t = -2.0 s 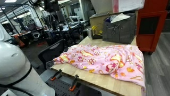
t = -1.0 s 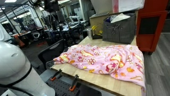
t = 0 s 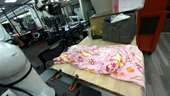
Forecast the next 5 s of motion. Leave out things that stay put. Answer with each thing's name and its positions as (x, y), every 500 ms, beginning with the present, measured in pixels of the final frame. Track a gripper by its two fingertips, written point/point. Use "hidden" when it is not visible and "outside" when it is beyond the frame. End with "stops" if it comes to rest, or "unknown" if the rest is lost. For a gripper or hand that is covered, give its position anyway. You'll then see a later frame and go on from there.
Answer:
gripper: (64, 32)/(59, 32) (63, 33)/(59, 33) (64, 35)/(60, 35) (66, 39)/(63, 39) (65, 41)/(60, 41) (66, 42)/(62, 42) (70, 47)/(66, 47) (71, 51)/(67, 51) (72, 52)/(69, 53) (70, 52)/(69, 53) (67, 52)/(67, 52)

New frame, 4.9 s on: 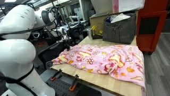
pink patterned blanket: (105, 60) (104, 60) (103, 59) (102, 59) (101, 58) (99, 57) (97, 57) (96, 58) (95, 58) (94, 59) (94, 60)
gripper: (68, 52)/(67, 52) (65, 47)/(65, 47) (63, 42)/(62, 42) (61, 39)/(60, 39) (60, 36)/(59, 36) (56, 33)/(55, 33) (52, 31)/(52, 31) (48, 30)/(48, 30) (45, 31)/(44, 31) (42, 30)/(42, 31) (40, 34)/(40, 34)

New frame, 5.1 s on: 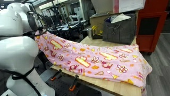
gripper: (40, 34)/(40, 34) (39, 33)/(38, 33) (36, 34)/(35, 34) (41, 31)/(37, 31) (51, 29)/(47, 31) (52, 32)/(48, 34) (41, 34)/(35, 35) (35, 30)/(29, 32) (36, 23)/(32, 27) (38, 17)/(36, 23) (43, 14)/(42, 21)

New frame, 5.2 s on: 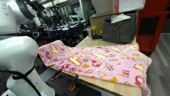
gripper: (46, 14)/(44, 20) (53, 12)/(50, 16) (56, 13)/(54, 15) (59, 13)/(58, 14) (59, 17)/(57, 18) (61, 21)/(59, 22) (65, 26)/(63, 27) (67, 35)/(66, 36) (68, 41)/(67, 42) (68, 41)/(67, 41) (69, 42)/(68, 42)

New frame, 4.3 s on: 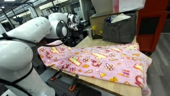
gripper: (68, 41)/(67, 41) (68, 41)/(67, 42) (70, 43)/(70, 43) (71, 44)/(71, 44) (69, 46)/(69, 45) (64, 46)/(64, 45) (63, 48)/(63, 47) (61, 49)/(61, 48) (59, 50)/(59, 49) (57, 47)/(57, 47) (53, 42)/(53, 42)

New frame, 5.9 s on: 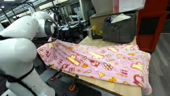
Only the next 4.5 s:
pink patterned blanket: (96, 61) (95, 60) (92, 59) (89, 59) (84, 57) (79, 56) (74, 54) (75, 57) stops
gripper: (52, 41)/(52, 41) (52, 38)/(52, 38) (49, 38)/(48, 38) (45, 38)/(45, 38) (45, 36)/(44, 36) (43, 30)/(43, 30) (39, 28)/(38, 28) (46, 32)/(44, 31) (65, 35)/(62, 35) (71, 41)/(68, 40)

